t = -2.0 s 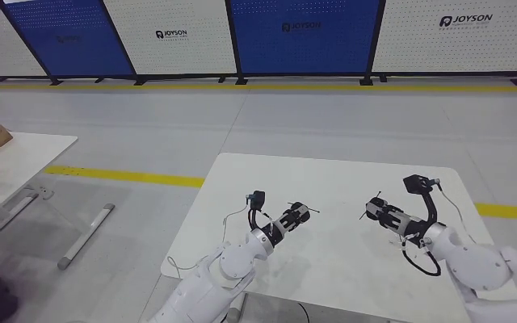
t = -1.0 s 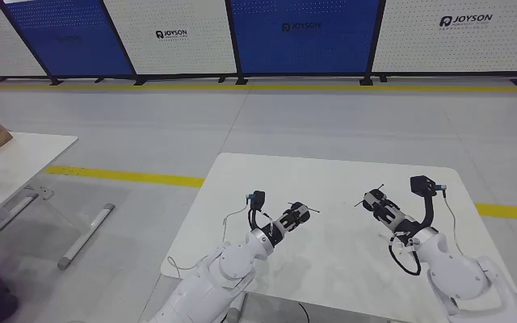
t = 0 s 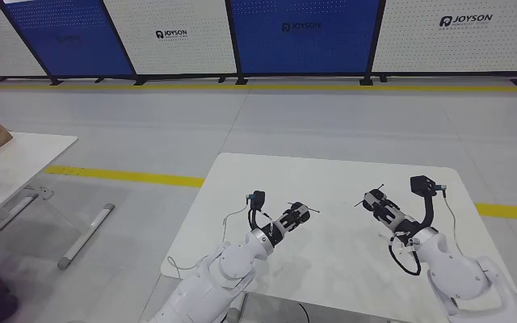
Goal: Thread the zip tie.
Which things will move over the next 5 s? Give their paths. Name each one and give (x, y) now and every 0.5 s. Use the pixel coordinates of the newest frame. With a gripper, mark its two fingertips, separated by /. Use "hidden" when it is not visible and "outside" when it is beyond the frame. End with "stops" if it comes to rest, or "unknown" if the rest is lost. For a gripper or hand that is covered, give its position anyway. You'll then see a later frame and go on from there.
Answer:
black zip tie: (369, 195) (370, 195) (364, 195) (362, 196) (354, 199) (350, 201) (347, 202) (347, 201) (347, 202) stops
robot's right gripper: (364, 194)/(364, 194) (365, 193)/(365, 193) (359, 194)/(359, 194) (359, 194)/(359, 194) (346, 199)/(346, 200) (346, 200)/(346, 201) (343, 201)/(343, 201) stops

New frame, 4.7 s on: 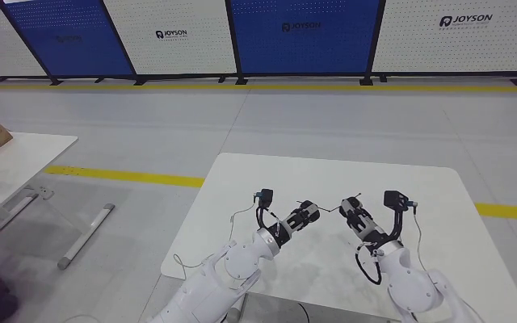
black zip tie: (346, 203) (342, 204) (337, 206) (334, 207) (340, 206) (346, 205) (351, 204) (352, 203) (348, 204) (346, 206) (343, 208)

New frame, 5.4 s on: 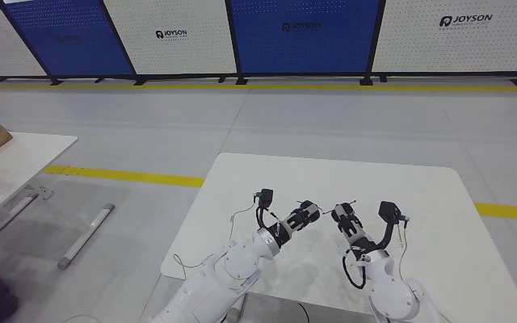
robot's right gripper: (335, 205)/(336, 205) (335, 205)/(335, 205) (335, 204)/(338, 207) (335, 207)/(335, 207) (332, 207)/(332, 207) (334, 207)/(334, 207) (334, 208)/(334, 208) (333, 209)/(333, 209) (331, 209)/(332, 210) (329, 205)/(344, 218) (334, 208)/(335, 208)

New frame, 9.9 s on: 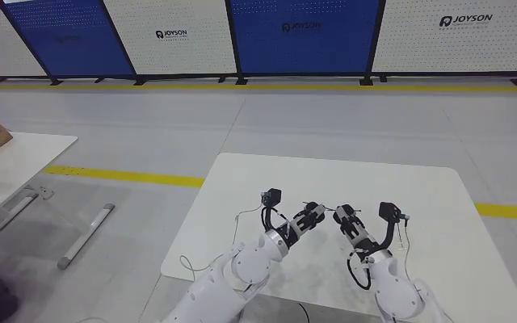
black zip tie: (343, 210) (343, 211) (342, 211) (340, 213) (338, 213) (338, 214) (338, 212) (337, 210) (337, 207) (338, 202) (335, 198)
robot's left gripper: (321, 207)/(326, 204) (323, 205)/(324, 205) (324, 206)/(324, 206) (319, 211)/(331, 206) (325, 210)/(326, 210) (322, 208)/(324, 207) (314, 209)/(327, 204) (321, 206)/(322, 206) (318, 202)/(319, 201) (320, 198)/(320, 198) (317, 195)/(318, 195)
robot's right gripper: (336, 207)/(336, 207) (335, 207)/(335, 207) (335, 208)/(335, 208) (332, 210)/(332, 210) (330, 210)/(331, 210) (331, 210)/(331, 210) (332, 210)/(332, 210) (332, 209)/(332, 209) (327, 208)/(342, 214) (331, 214)/(355, 225) (334, 212)/(370, 216)

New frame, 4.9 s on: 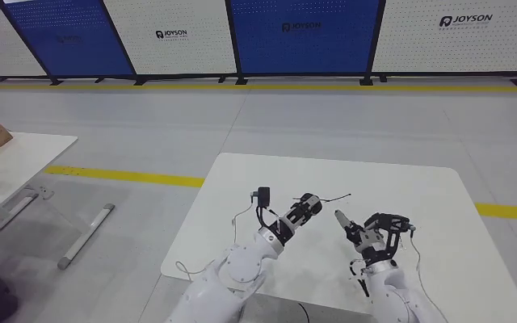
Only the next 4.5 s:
black zip tie: (309, 199) (308, 199) (308, 198) (310, 200) (312, 201) (314, 203) (317, 205) (321, 206) stops
black zip tie: (335, 199) (334, 197) (333, 197) (335, 198) (337, 200) (339, 202) (343, 204) (346, 207) (347, 208) (343, 208)
robot's left gripper: (318, 196)/(318, 196) (318, 196)/(318, 195) (316, 194)/(316, 193) (316, 194)/(316, 193) (321, 197)/(321, 197) (322, 198)/(323, 198) (324, 200)/(324, 200) (329, 203)/(329, 203) (332, 206)/(332, 206) (332, 206)/(332, 206)
robot's right gripper: (335, 212)/(370, 216) (329, 215)/(365, 215) (340, 218)/(376, 212) (327, 219)/(367, 211) (326, 217)/(363, 211) (326, 213)/(350, 208) (327, 212)/(347, 208) (329, 211)/(345, 207) (332, 209)/(341, 207) (335, 210)/(336, 210)

